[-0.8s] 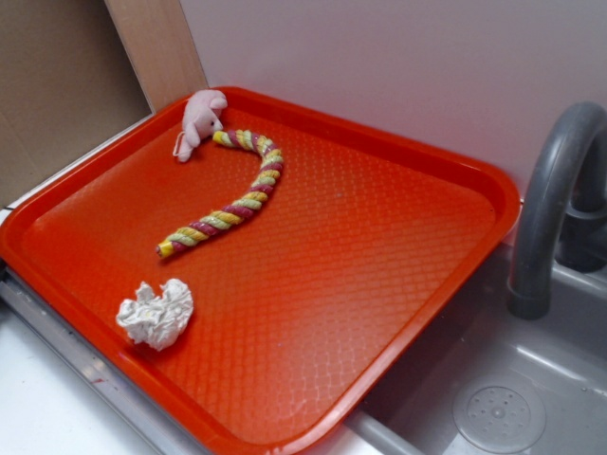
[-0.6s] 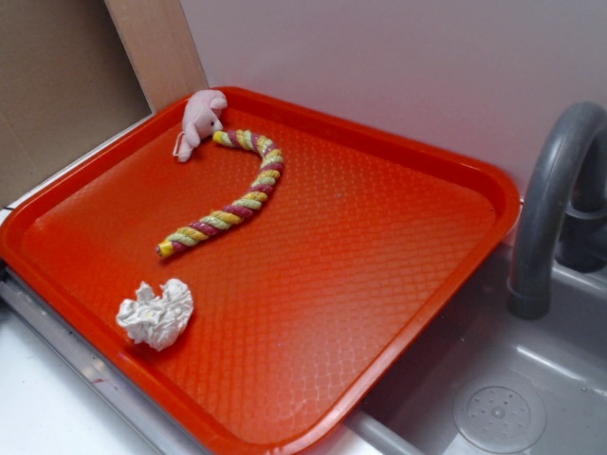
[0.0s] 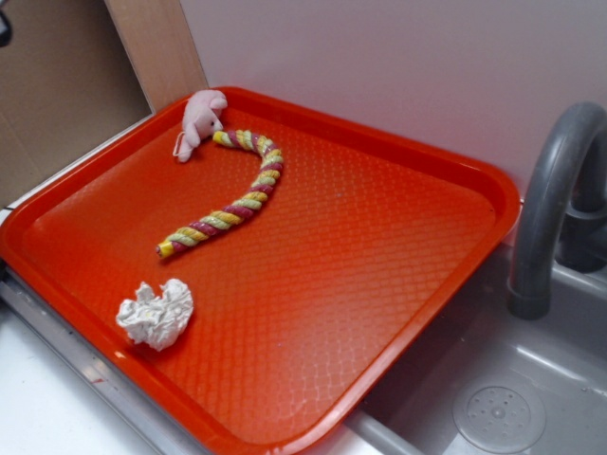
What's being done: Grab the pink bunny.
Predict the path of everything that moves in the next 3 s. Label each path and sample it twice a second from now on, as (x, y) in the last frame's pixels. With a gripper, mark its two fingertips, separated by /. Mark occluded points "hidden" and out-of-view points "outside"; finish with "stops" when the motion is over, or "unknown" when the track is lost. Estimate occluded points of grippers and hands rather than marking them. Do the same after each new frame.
pink plush bunny: (200, 121) (200, 121) (200, 121) (199, 121) (171, 106) (125, 79) (72, 42)
robot's right gripper: outside (49, 75)/(101, 65) (147, 108)/(199, 103) (182, 121)/(231, 116) (180, 124)/(217, 123) (123, 82)/(165, 89) (40, 4)/(76, 9)

